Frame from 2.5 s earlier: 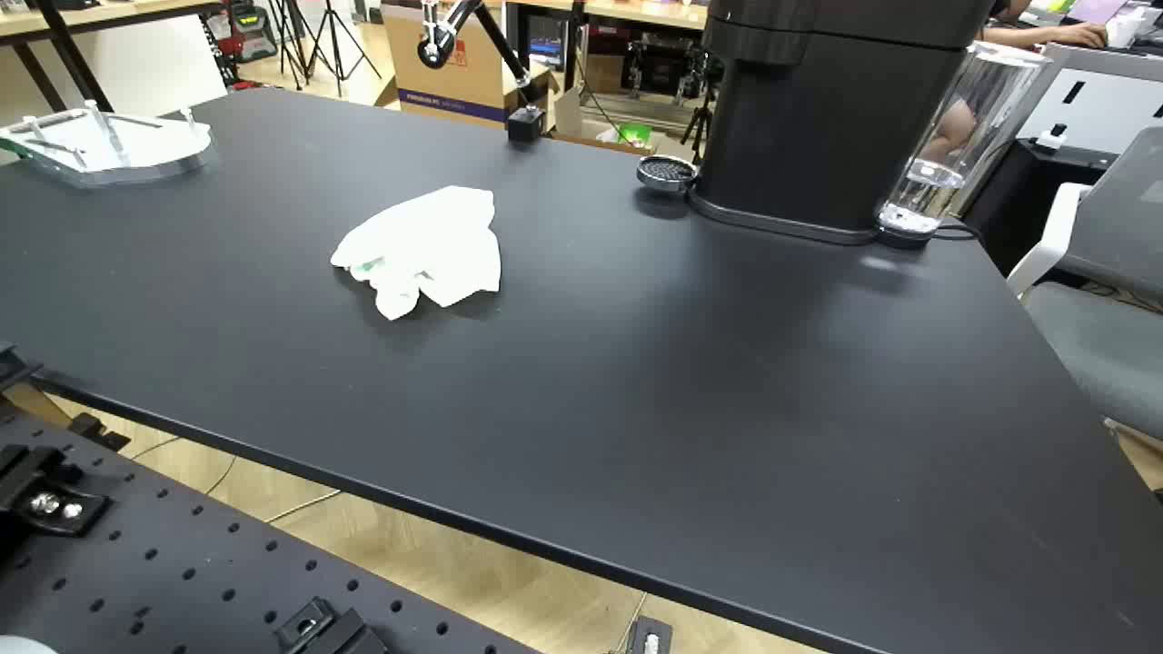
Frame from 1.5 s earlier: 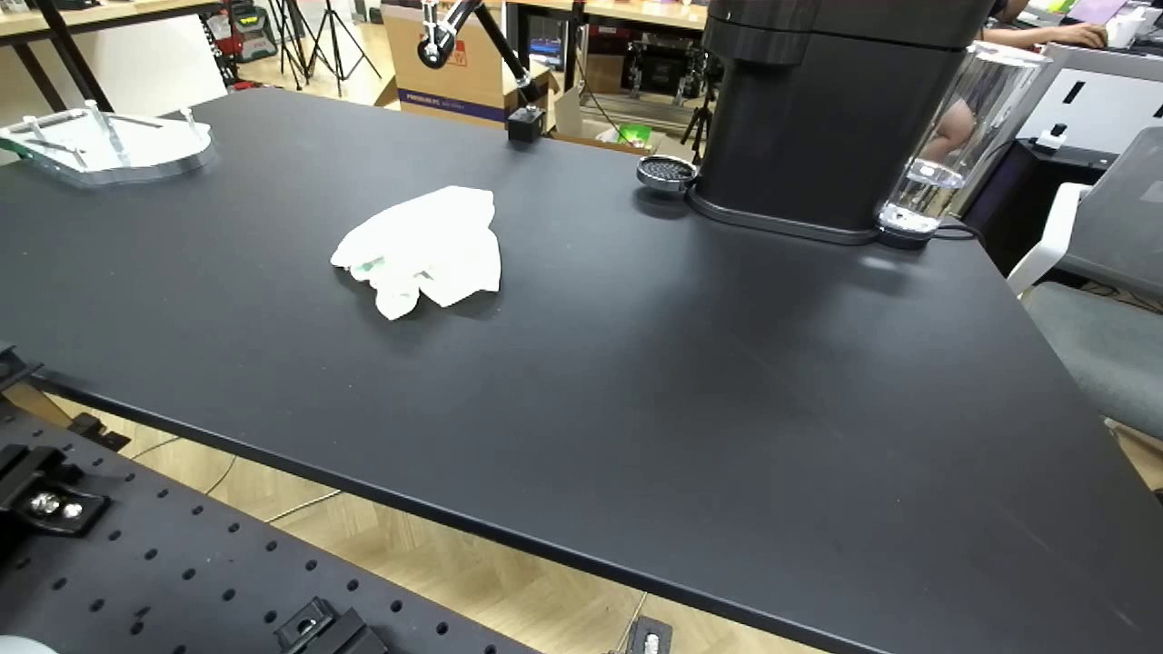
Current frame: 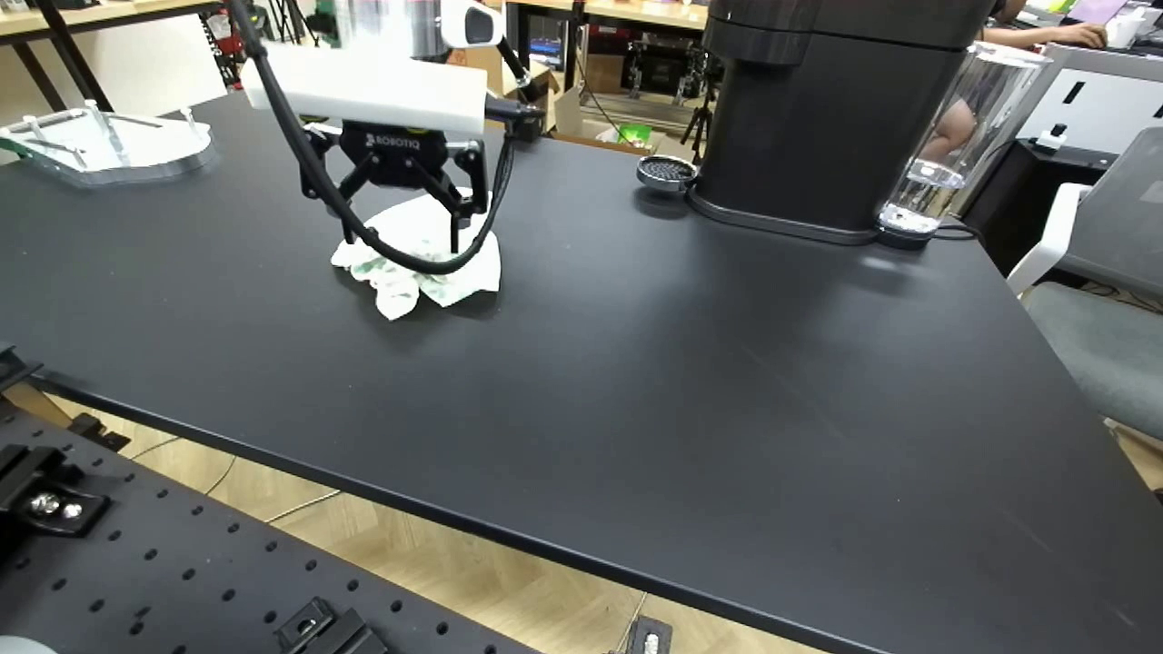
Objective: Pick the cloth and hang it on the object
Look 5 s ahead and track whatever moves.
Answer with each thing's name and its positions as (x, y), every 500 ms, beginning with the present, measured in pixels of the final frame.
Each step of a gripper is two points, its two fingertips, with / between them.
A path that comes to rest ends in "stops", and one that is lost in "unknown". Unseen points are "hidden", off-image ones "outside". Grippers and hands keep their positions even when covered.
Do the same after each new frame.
white patterned cloth: (425, 249) (426, 249) (427, 249) (457, 210) (483, 165) (479, 83) (476, 13) (476, 18) (469, 25) (468, 46) (474, 121)
gripper: (453, 248)/(360, 242) (435, 275)/(355, 276) (430, 277)/(399, 280) (424, 277)/(419, 278) (468, 134)/(463, 134) outside outside outside outside (435, 7)/(416, 3) (466, 2)/outside

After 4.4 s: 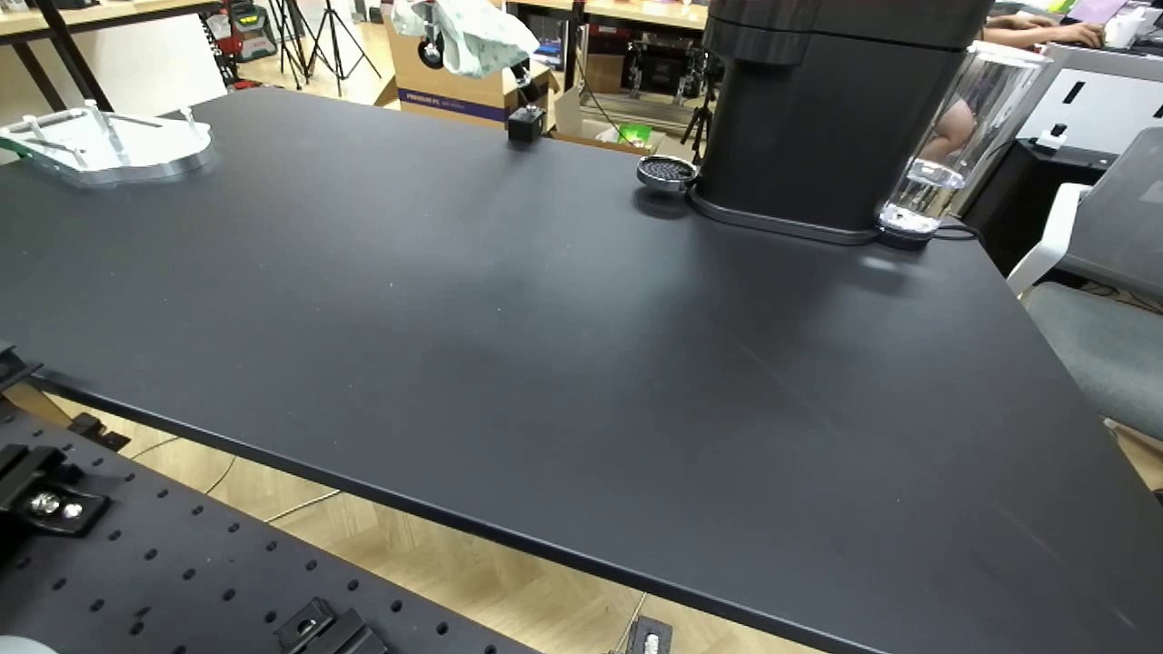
white patterned cloth: (467, 31) (472, 108) (480, 169) (483, 193) stops
gripper: (429, 5)/(418, 2) (461, 5)/outside outside outside outside outside outside outside/(521, 13) (558, 105)/(493, 113) (569, 154)/(513, 164) (582, 152)/(527, 172)

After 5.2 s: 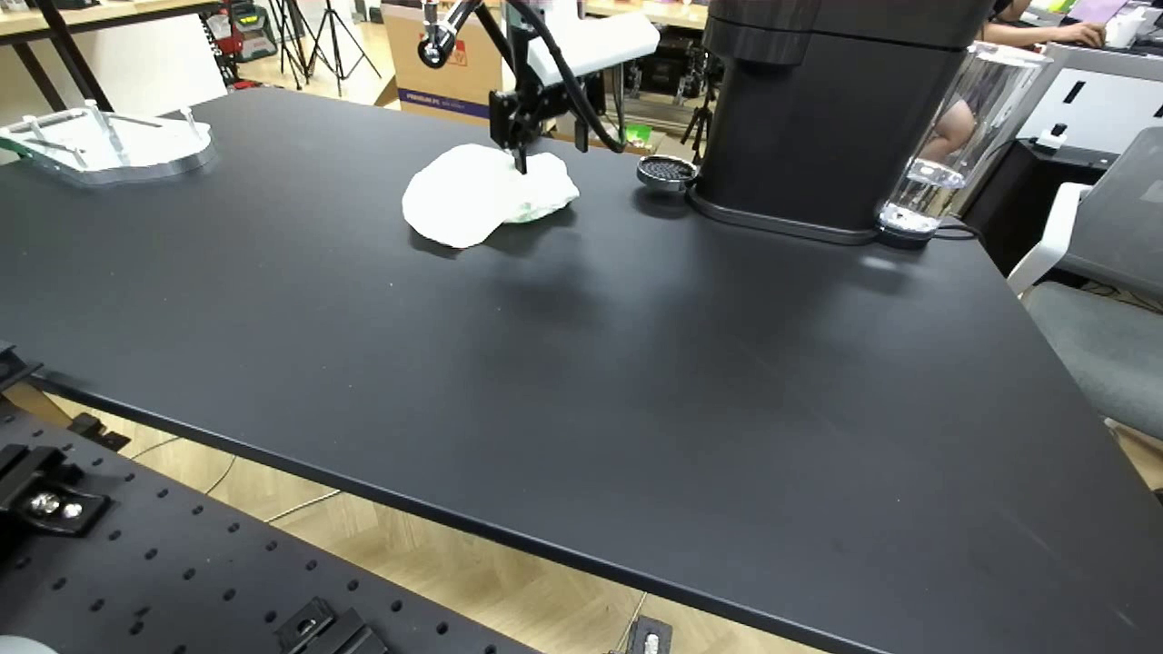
white patterned cloth: (483, 193) (483, 193) (484, 192) (490, 187) (480, 152) (470, 118) (464, 96) (467, 108) (467, 109) (466, 100) (463, 97)
gripper: (579, 152)/(526, 174) (567, 174)/(536, 185) (550, 184)/(548, 184) (559, 167)/(559, 167) (547, 44)/(546, 44) outside outside outside (381, 43)/(379, 43) (367, 77)/(365, 77) (379, 90)/(368, 92)

